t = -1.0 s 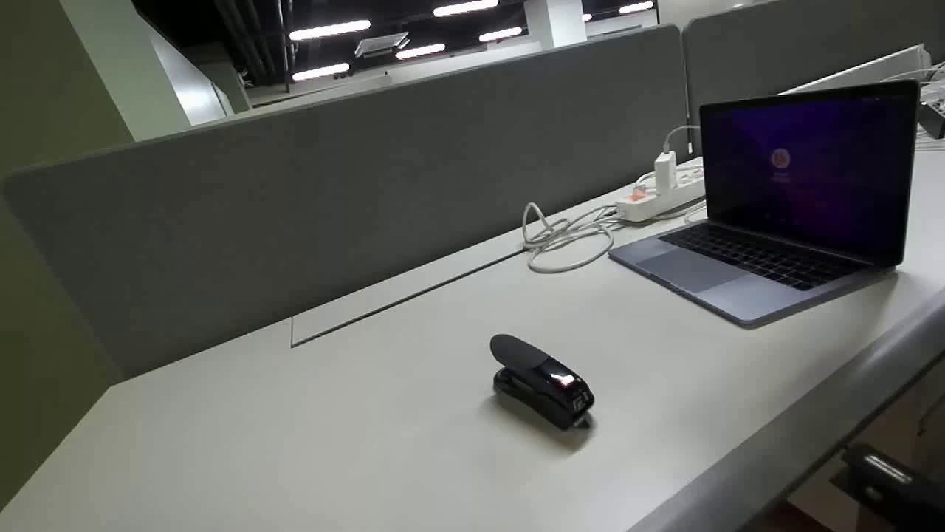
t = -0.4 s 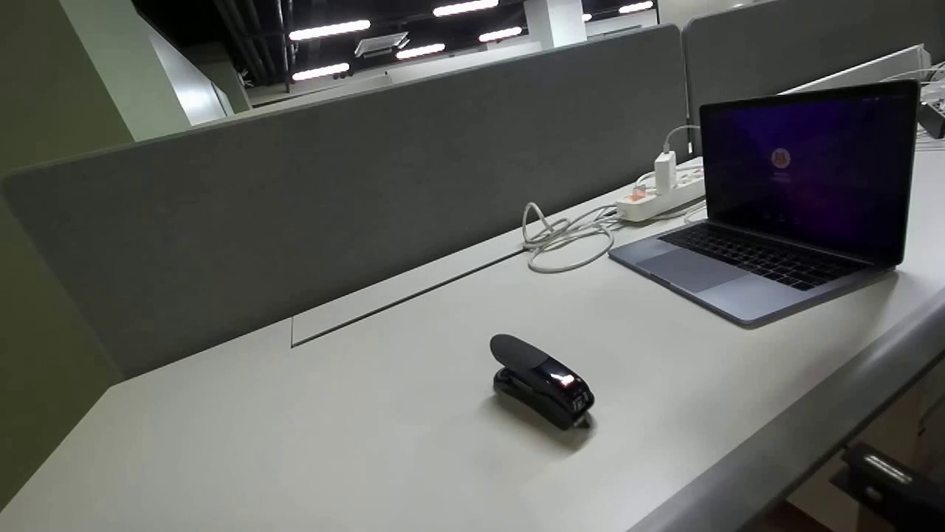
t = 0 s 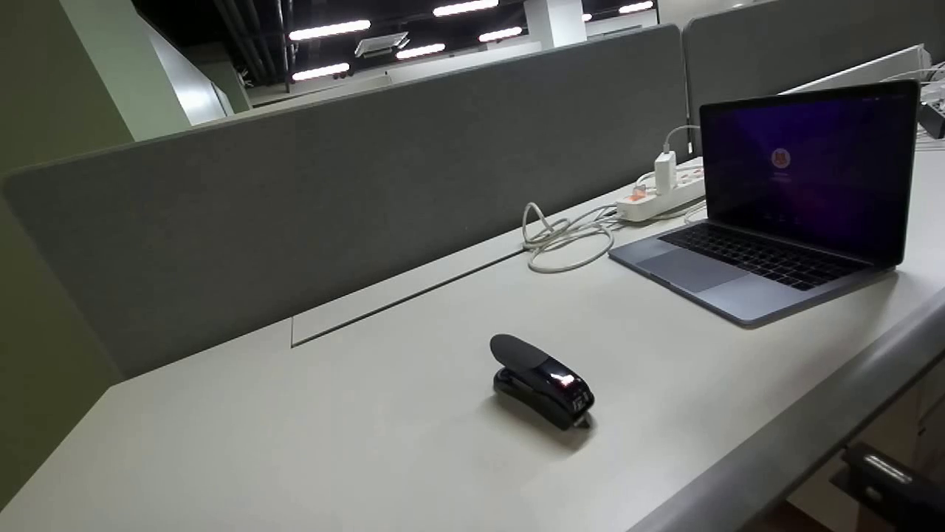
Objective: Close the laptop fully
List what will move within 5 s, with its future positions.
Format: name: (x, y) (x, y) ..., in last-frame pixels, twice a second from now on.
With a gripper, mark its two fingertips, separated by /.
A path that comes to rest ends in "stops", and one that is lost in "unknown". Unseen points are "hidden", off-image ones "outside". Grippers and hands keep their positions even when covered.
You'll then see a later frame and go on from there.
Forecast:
gray laptop with stickers: (781, 207) (781, 207) (781, 207) (781, 207) (781, 207) (779, 208) (772, 215) (764, 230) (755, 250) (752, 264) (752, 267)
black robot gripper: outside (743, 16)/(797, 12) (744, 39)/(796, 35) (745, 67)/(795, 64) (735, 93)/(783, 89) (713, 110)/(759, 105) (696, 122)/(739, 117) (678, 148)/(716, 143) (667, 190)/(702, 183) (662, 222)/(694, 213) (666, 252)/(694, 242)

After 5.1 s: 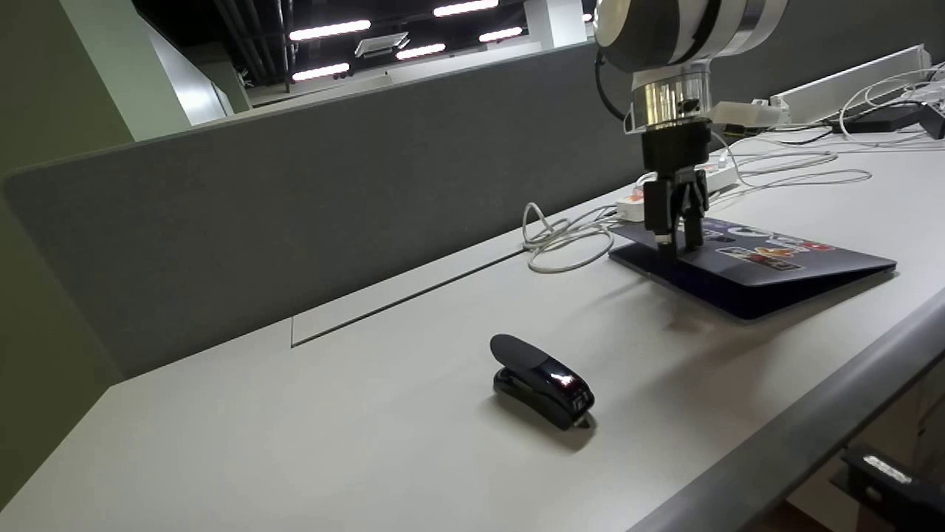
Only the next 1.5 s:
black robot gripper: (667, 260)/(694, 250) (660, 243)/(689, 232) (652, 226)/(685, 214) (645, 210)/(681, 198)

